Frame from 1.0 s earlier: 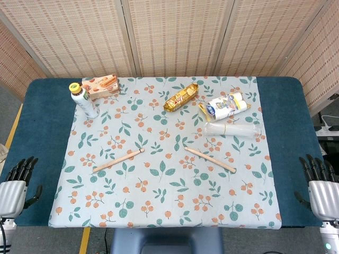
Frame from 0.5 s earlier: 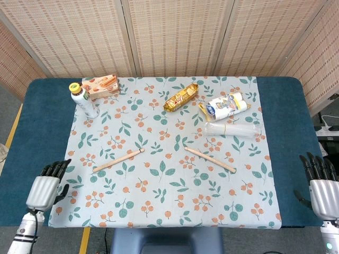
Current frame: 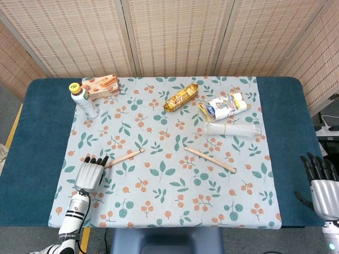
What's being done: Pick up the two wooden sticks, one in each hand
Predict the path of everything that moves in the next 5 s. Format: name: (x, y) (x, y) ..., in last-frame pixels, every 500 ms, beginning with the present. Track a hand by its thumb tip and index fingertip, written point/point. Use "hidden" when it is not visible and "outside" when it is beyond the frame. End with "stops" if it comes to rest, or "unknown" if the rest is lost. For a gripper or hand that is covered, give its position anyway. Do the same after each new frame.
left robot hand: (104, 173)/(108, 157) (111, 167)/(113, 153) (113, 167)/(114, 156) (113, 166)/(115, 157) (113, 164)/(115, 155) (112, 161)/(115, 152) stops
right robot hand: (295, 192)/(301, 156) (293, 192)/(299, 157) (293, 192)/(300, 157) (293, 193)/(299, 157) (288, 193)/(293, 158) (277, 186)/(281, 153) (250, 171)/(252, 148) (226, 167)/(227, 149) (222, 170)/(223, 153) (219, 169)/(220, 155) (218, 168)/(218, 157)

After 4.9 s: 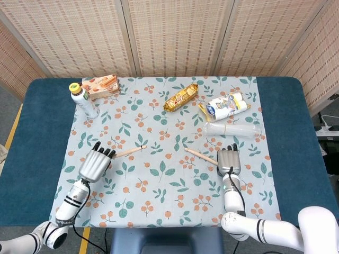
wooden stick: (119, 155) (119, 155) (119, 155) (120, 156) (119, 155) (118, 154) (113, 146) (126, 143) (143, 148) (144, 149) (130, 145)
wooden stick: (210, 160) (211, 162) (211, 163) (212, 162) (215, 161) (217, 158) (207, 157) (186, 157) (172, 154) (172, 152) (180, 154)
left robot hand: (110, 162)/(114, 151) (110, 162)/(114, 151) (110, 162)/(114, 152) (111, 162)/(115, 152) (110, 162)/(115, 152) (109, 161)/(113, 151) (105, 153)/(108, 143) (117, 151)/(120, 140) (133, 156)/(136, 144) (134, 156)/(137, 145) (121, 152)/(124, 142)
right robot hand: (218, 168)/(218, 157) (218, 168)/(218, 158) (219, 168)/(219, 159) (219, 168)/(219, 159) (222, 168)/(222, 159) (225, 166)/(225, 156) (216, 163)/(215, 154) (193, 161)/(192, 153) (179, 159)/(178, 151) (179, 158)/(179, 149) (188, 159)/(187, 151)

